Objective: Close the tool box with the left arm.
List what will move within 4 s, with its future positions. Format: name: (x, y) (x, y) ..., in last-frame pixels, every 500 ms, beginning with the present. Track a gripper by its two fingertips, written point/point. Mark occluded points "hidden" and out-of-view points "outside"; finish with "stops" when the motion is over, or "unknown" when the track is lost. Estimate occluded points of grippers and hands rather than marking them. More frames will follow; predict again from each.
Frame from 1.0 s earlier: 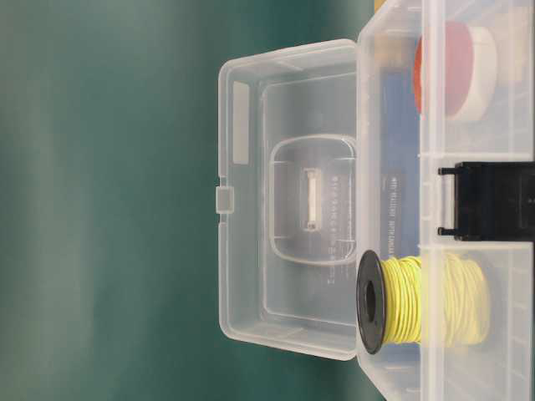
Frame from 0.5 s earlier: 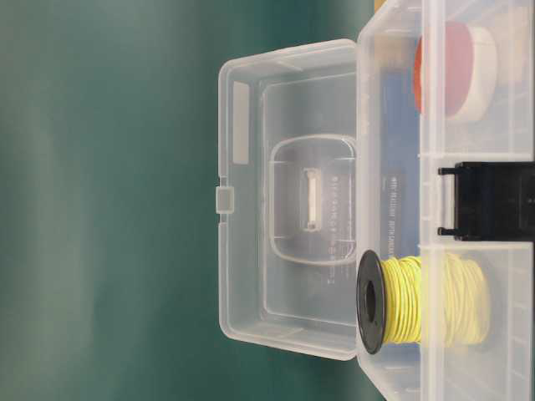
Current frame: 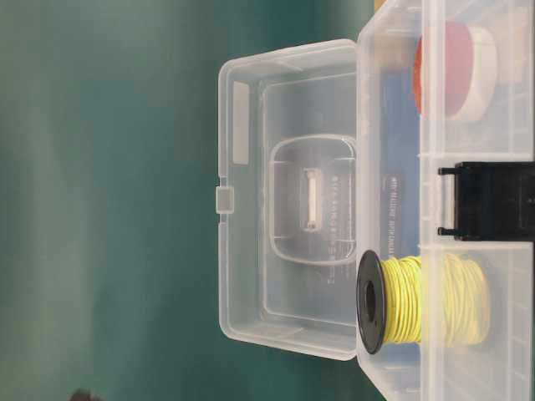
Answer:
clear plastic toolbox lid: (288, 200) (288, 200) (288, 200) (288, 200) (275, 200) (270, 200) (300, 199) (331, 199) (355, 199)
black robot gripper: (84, 389)/(90, 393) (168, 276)/(173, 280) (210, 257)/(214, 261) (251, 237)/(255, 242) (210, 243)/(214, 249) (176, 248)/(181, 255) outside outside outside

